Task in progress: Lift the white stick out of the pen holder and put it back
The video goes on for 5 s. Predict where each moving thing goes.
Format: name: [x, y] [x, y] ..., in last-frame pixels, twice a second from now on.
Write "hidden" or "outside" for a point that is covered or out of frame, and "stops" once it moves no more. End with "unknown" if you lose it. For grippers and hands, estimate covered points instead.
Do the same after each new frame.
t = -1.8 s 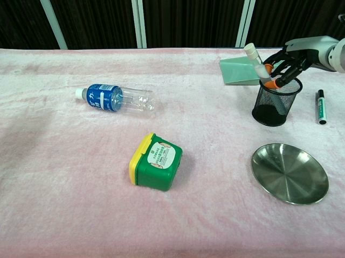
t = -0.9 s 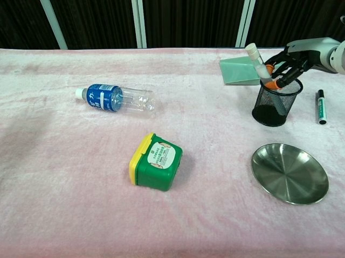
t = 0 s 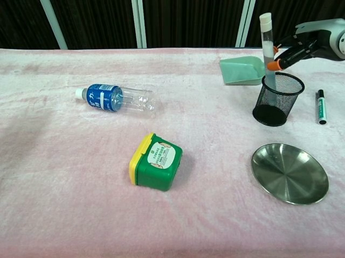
white-capped test tube stick: [269, 60] [250, 33] [234, 12] hidden [271, 5] [300, 5] hidden hidden [282, 6] [300, 10] [286, 12]
robot's right hand: [271, 78] [260, 41] outside outside outside [288, 4] outside outside outside [287, 19] outside

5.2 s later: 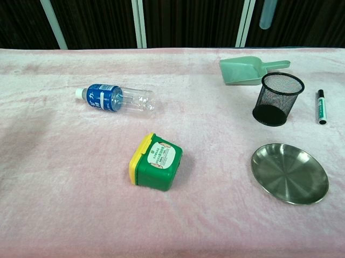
white-capped test tube stick: [268, 12] hidden [282, 8] [297, 9] [245, 8] [264, 14] [282, 23] [290, 36] [293, 44] [291, 54] [286, 67]
robot's right hand: outside outside outside outside outside [274, 2] [285, 30] [291, 46] [293, 59] [290, 72] [286, 84]

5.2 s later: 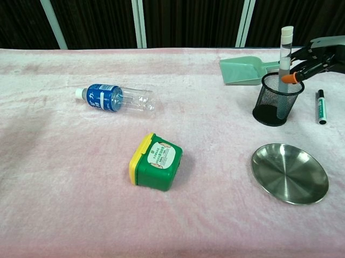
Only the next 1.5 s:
white-capped test tube stick: [284, 73] [277, 81] [273, 80] [273, 80]
robot's right hand: [284, 90] [280, 97] [280, 97] [284, 78]

